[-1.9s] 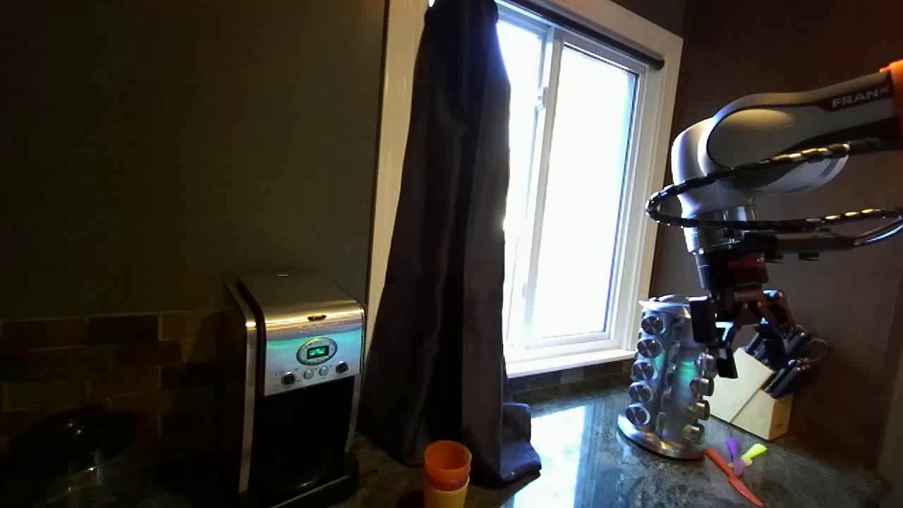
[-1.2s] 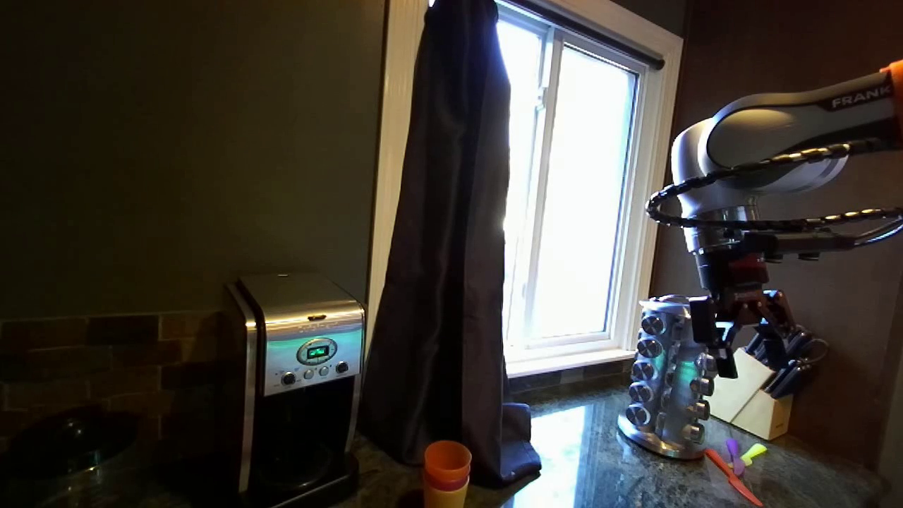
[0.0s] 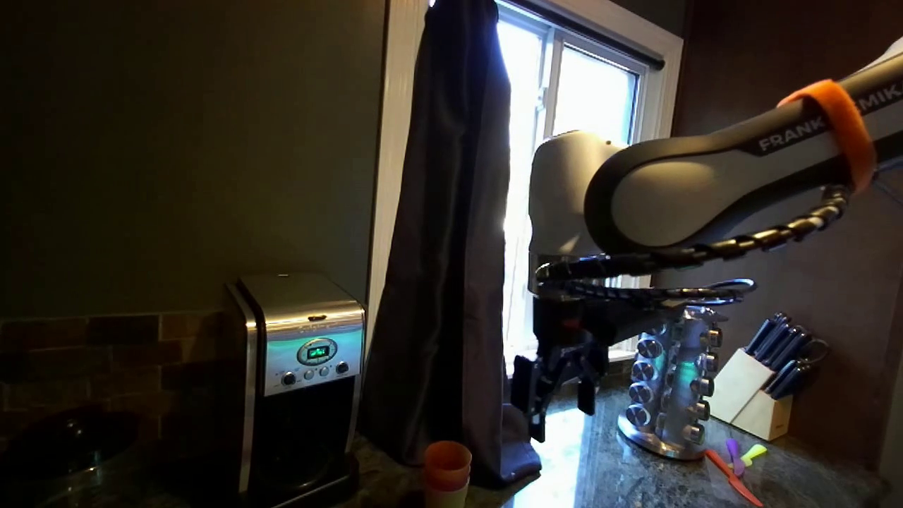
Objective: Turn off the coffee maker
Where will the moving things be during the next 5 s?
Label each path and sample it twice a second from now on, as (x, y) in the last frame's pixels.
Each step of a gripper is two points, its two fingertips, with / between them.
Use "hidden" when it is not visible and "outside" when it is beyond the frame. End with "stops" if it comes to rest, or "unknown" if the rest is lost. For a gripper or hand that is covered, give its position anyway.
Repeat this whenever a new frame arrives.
black two-finger robot gripper: (538, 439)/(587, 413) (443, 419)/(496, 406) (377, 452)/(401, 440) (365, 436)/(380, 432) (353, 409)/(362, 408) (337, 389)/(344, 389) (318, 384)/(325, 384) (307, 378)/(314, 378) (299, 378)/(307, 378) (296, 379)/(303, 379) (292, 379)/(299, 379)

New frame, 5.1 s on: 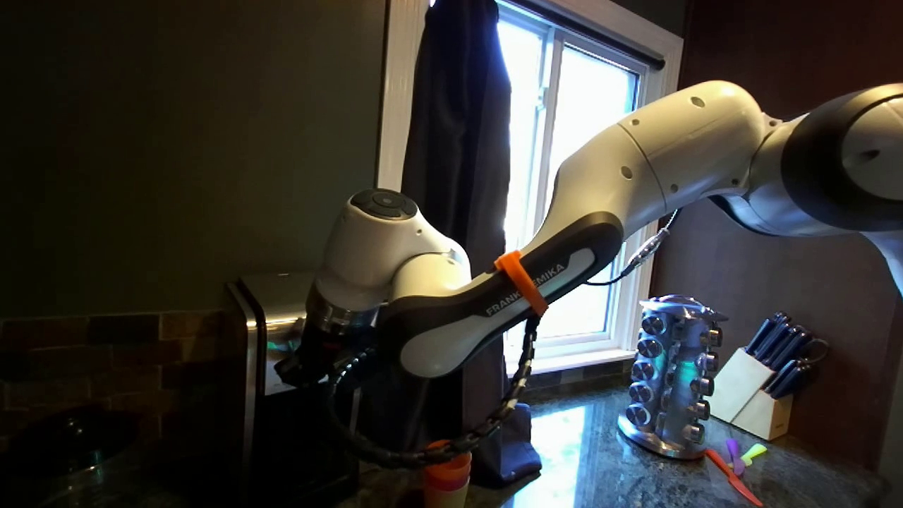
black two-finger robot gripper: (291, 378)/(298, 378) (291, 378)/(298, 378) (291, 377)/(298, 377) (291, 377)/(298, 377) (292, 378)/(299, 378) (292, 378)/(299, 378) (297, 378)/(304, 378) (309, 378)/(318, 377) (322, 378)/(332, 375) (389, 369)/(427, 358) (481, 370)/(517, 349)

